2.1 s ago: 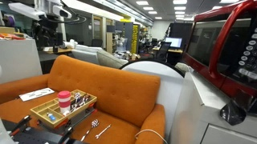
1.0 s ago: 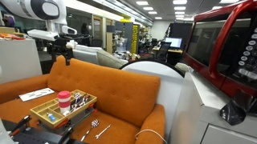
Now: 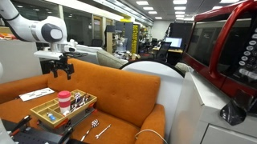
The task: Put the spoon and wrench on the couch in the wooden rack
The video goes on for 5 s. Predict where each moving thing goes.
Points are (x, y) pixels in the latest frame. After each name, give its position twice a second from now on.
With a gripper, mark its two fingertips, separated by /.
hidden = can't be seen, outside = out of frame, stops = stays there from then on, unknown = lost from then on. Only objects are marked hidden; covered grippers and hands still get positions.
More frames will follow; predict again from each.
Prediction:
gripper: (70, 79)/(57, 77) (72, 86)/(60, 84) (72, 86)/(60, 84) (77, 95)/(67, 92) (82, 108)/(73, 105) (82, 108)/(74, 105) (86, 119)/(77, 115) (91, 127)/(83, 124) (91, 127)/(83, 124) (94, 129)/(86, 127) (95, 129)/(87, 127)

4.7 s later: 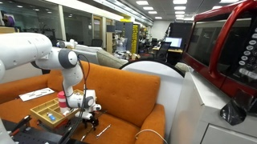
checker-patterned spoon: (90, 130) (90, 130) (90, 130) (89, 130) (89, 130) (90, 130) (91, 126) (90, 116) (84, 109) (74, 102) (73, 102)
gripper: (95, 130)/(87, 128) (95, 129)/(87, 127) (93, 130)/(88, 128) (92, 128)/(92, 128) (90, 129)/(90, 128) (93, 128)/(92, 128) (94, 123)/(94, 123) (93, 116)/(93, 116) (88, 102)/(87, 102) (78, 93)/(77, 93) (75, 94)/(74, 94)

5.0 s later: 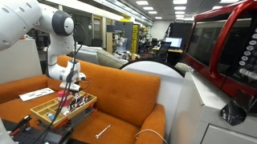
gripper: (75, 94)/(74, 94) (81, 94)/(75, 93) (92, 95)/(83, 93) (101, 107)/(93, 105) (102, 113)/(94, 110) (102, 115)/(94, 112) (105, 123)/(98, 119) (107, 131)/(100, 125) (107, 131)/(101, 126) (106, 133)/(101, 127) (105, 133)/(101, 129)

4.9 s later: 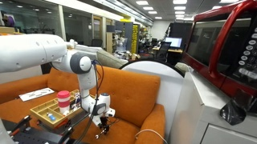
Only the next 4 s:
silver wrench: (103, 131) (104, 130) (105, 129) (104, 126) (99, 118) (95, 109) (88, 104) (83, 103) (82, 104)
gripper: (106, 133)/(101, 128) (103, 133)/(102, 131) (105, 132)/(104, 131) (105, 129)/(104, 128) (104, 120)/(103, 119) (99, 107)/(98, 106) (86, 99)/(85, 98) (74, 103)/(73, 102) (76, 104)/(71, 102)

